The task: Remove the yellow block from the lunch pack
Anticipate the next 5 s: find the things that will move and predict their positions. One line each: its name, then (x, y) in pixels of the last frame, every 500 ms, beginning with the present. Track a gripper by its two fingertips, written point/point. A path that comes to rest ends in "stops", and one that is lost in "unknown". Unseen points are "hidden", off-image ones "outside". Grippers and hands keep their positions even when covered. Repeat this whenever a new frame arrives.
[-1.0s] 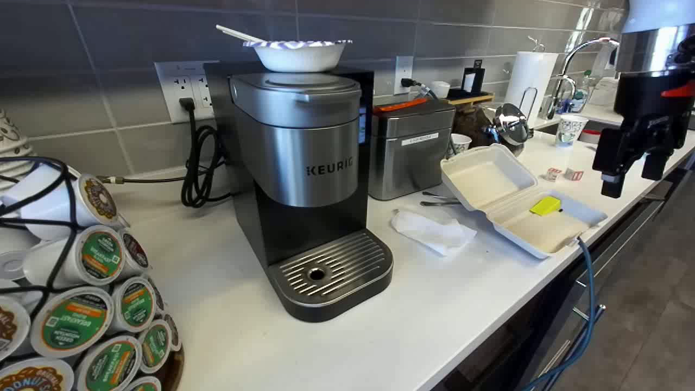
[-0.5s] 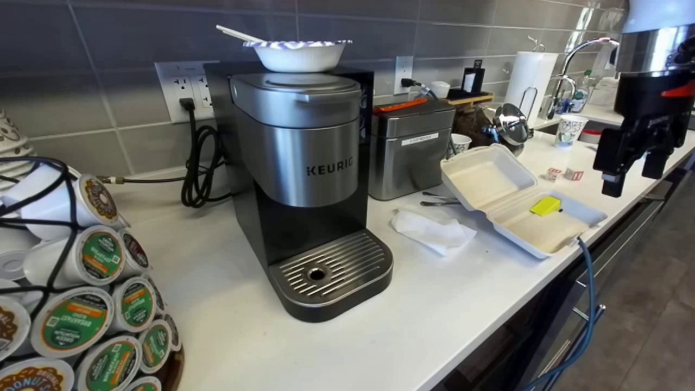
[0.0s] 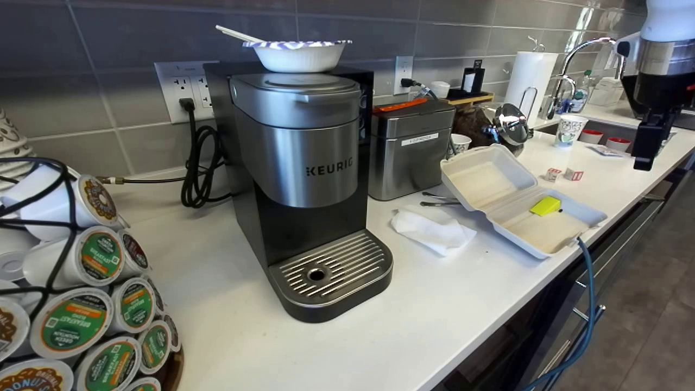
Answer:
gripper: (658, 139)/(642, 168) (603, 129)/(601, 160) (594, 141)/(601, 173) (572, 163)/(590, 195) (590, 186)/(629, 215) (600, 186)/(650, 211) (583, 165)/(629, 185) (551, 181)/(588, 202) (548, 191)/(572, 205) (538, 192)/(562, 207) (539, 198)/(551, 205)

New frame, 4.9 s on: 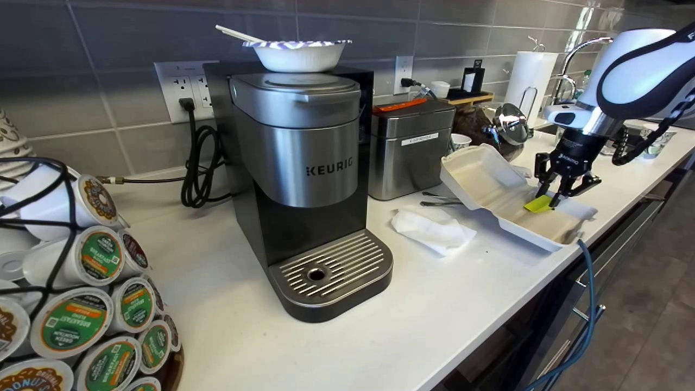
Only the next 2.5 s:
yellow block: (539, 203) (538, 192) (561, 179) (586, 166) (587, 166) (573, 178)
gripper: (539, 198)/(551, 206) (538, 188)/(550, 195) (578, 156)/(590, 164) (609, 156)/(617, 163) (594, 166)/(598, 171) (582, 176)/(583, 180)

